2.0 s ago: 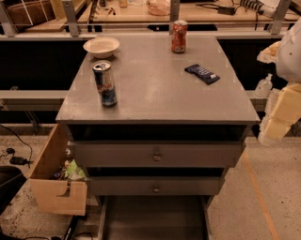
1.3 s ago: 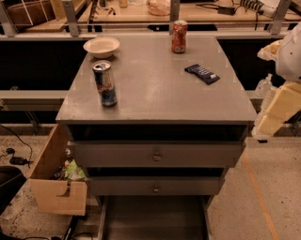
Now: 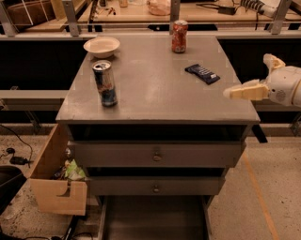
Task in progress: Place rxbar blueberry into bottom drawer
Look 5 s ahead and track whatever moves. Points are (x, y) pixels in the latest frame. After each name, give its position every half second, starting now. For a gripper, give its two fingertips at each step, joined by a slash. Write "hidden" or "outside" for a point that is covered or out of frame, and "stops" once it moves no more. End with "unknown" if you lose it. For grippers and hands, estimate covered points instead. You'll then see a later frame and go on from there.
white gripper with yellow fingers: (225, 94)/(266, 58) (224, 87)/(267, 54) (222, 85)/(263, 53) (216, 77)/(251, 51) (208, 74)/(239, 49) (204, 77)/(235, 54) (201, 81)/(232, 59) (196, 84)/(224, 62) (189, 84)/(214, 64) (190, 81)/(209, 65) (192, 77)/(204, 66)

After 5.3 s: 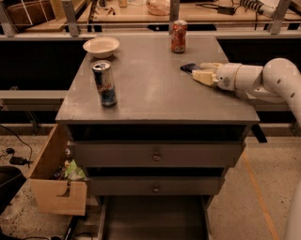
dark blue rxbar blueberry bar: (198, 72) (198, 72) (207, 68) (222, 61) (236, 55) (253, 77) (267, 112) (277, 148) (270, 170) (259, 180) (256, 189)
white gripper with yellow fingers: (193, 74)/(201, 66) (193, 74)/(201, 66) (203, 71)/(212, 61) (219, 66)/(227, 54) (234, 61)/(242, 47) (250, 84)/(258, 69) (264, 120)/(272, 105) (276, 157)/(283, 142) (270, 179)/(275, 165) (259, 187)/(263, 175) (255, 196)/(259, 183)

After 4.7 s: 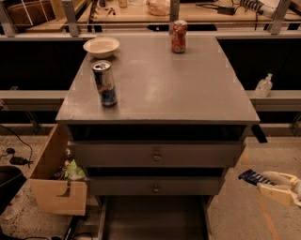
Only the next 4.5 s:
dark blue rxbar blueberry bar: (259, 180) (255, 201) (253, 234) (234, 238) (214, 238) (209, 237) (194, 230) (177, 223) (165, 219) (163, 217)
white gripper with yellow fingers: (259, 187)/(263, 175) (255, 207)/(258, 194) (253, 238)/(256, 228) (235, 238)/(239, 234) (216, 238)/(219, 236) (210, 238)/(213, 232) (193, 238)/(195, 223) (175, 231)/(177, 216) (165, 227)/(166, 213) (161, 225)/(163, 211)

